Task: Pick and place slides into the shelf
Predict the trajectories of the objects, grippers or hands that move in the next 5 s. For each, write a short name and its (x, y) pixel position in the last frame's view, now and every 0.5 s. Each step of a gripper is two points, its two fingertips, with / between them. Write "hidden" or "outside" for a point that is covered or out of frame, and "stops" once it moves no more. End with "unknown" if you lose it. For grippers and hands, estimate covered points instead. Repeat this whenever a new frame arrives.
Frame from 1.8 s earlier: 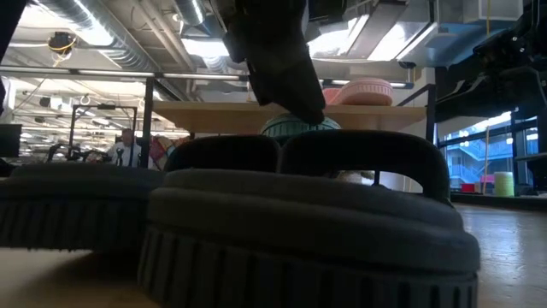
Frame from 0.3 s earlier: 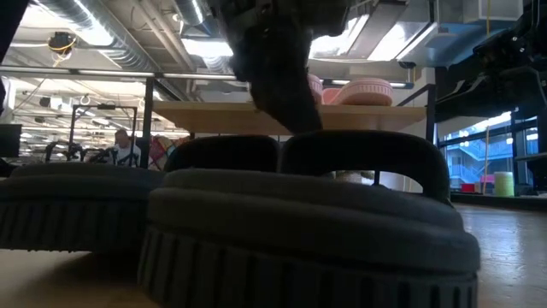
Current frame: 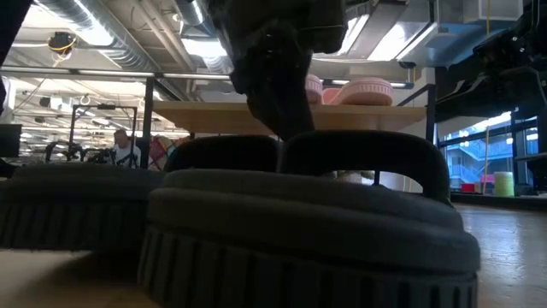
black slide: (124, 197) (130, 181) (132, 198) (132, 198) (132, 198) (132, 198) (132, 198) (132, 198) (132, 198) (137, 196) (138, 196)
black slide: (315, 229) (318, 229) (318, 229) (318, 229) (318, 229) (318, 229) (318, 229) (318, 229) (328, 229) stops
robot's left gripper: (311, 159)/(314, 157) (298, 184)/(301, 186) (290, 183)/(293, 186) (290, 163)/(293, 165) (281, 74)/(284, 71) (326, 66)/(331, 61) (329, 123)/(339, 119) (319, 150)/(329, 147) (328, 186)/(338, 186) (308, 192)/(318, 193) (297, 196)/(306, 198)

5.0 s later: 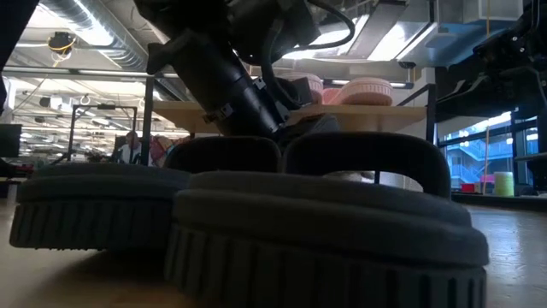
black slide: (138, 196) (121, 203) (120, 203) (120, 204) (120, 204) (139, 199) (149, 199) (155, 198) (181, 194) (181, 197) (164, 194)
black slide: (331, 229) (363, 229) stops
robot's left gripper: (297, 196)/(306, 198) (288, 197)/(297, 199) (324, 142)/(334, 142) (312, 42)/(310, 42) (262, 86)/(255, 92) (239, 154)/(232, 166) (250, 130)/(244, 141) (238, 136)/(234, 146) (227, 157)/(226, 167) (232, 158)/(231, 168) (233, 152)/(230, 174)

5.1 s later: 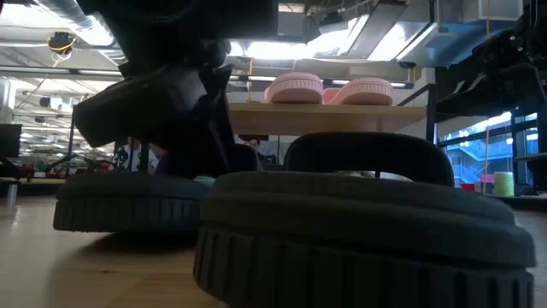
black slide: (158, 192) (158, 193) (186, 193) (200, 192) (200, 189) (196, 171) (194, 174) (194, 175) (194, 175) (263, 125) (349, 62)
robot's left gripper: (234, 150)/(228, 176) (227, 149)/(222, 175) (242, 153)/(241, 176) (247, 159)/(249, 181) (247, 164)/(248, 176) (246, 170)/(246, 172) (245, 173)/(245, 173) (245, 173)/(245, 174) (245, 172)/(245, 174) (250, 100)/(250, 100) (352, 34)/(352, 34)

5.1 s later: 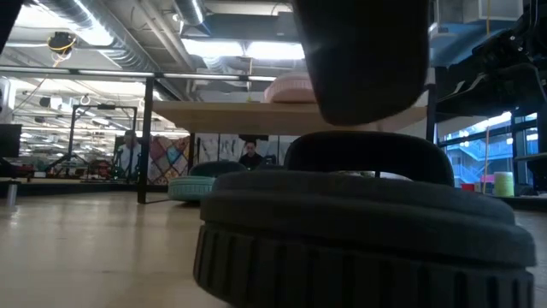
black slide: (366, 50) (373, 66) (383, 93) (382, 99) (379, 100) (375, 97) (372, 90) (368, 86) (366, 87) (356, 81) (368, 67)
black slide: (365, 229) (365, 229) (365, 229) (373, 229) (382, 229) (390, 228) (396, 226) stops
robot's left gripper: (367, 43)/(367, 43) (373, 91)/(373, 91) (377, 109)/(377, 109) (381, 121)/(381, 121) (377, 119)/(377, 119) (382, 98)/(382, 98) (374, 88)/(374, 89) (371, 87)/(372, 87) (371, 87)/(371, 87) (354, 63)/(355, 63) (353, 45)/(354, 46)
robot's right gripper: (426, 111)/(421, 112) (426, 111)/(421, 112) (426, 111)/(421, 112) (426, 111)/(421, 112) (421, 85)/(419, 98) outside/(457, 15) outside outside outside outside outside/(496, 35)

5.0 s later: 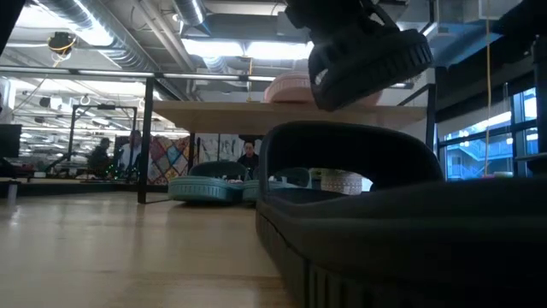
black slide: (368, 67) (369, 58) (373, 54) (375, 54) (373, 54) (366, 57) (369, 50) (370, 46) (369, 47) (367, 44) (364, 42)
robot's left gripper: (353, 45)/(354, 46) (346, 34)/(346, 34) (349, 35)/(349, 35) (353, 37)/(353, 37) (350, 35)/(350, 36) (350, 34)/(350, 34) (349, 28)/(349, 29) (347, 24)/(348, 25) (351, 19)/(357, 26) (347, 4)/(368, 25) outside
robot's right gripper: outside/(496, 35) (479, 44)/(486, 77) (472, 53)/(479, 84) (466, 29)/(478, 86) (425, 16)/(447, 87) (383, 6)/(409, 77) (387, 12)/(408, 72) (393, 31)/(403, 60) (401, 40)/(406, 55) stops

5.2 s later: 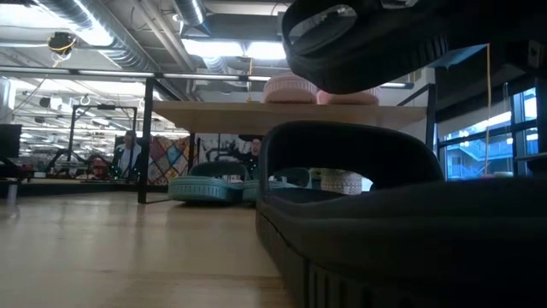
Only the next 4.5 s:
black slide: (363, 41) hidden hidden hidden hidden (389, 31) (410, 61) (430, 93) (414, 141) (385, 180)
robot's left gripper: outside (278, 33)/(309, 30) outside outside outside outside outside outside outside outside
robot's right gripper: (401, 40)/(405, 54) (440, 2)/(441, 22) outside outside outside outside outside/(523, 16) (450, 94)/(459, 111) (411, 151)/(416, 164) (395, 176)/(400, 187)

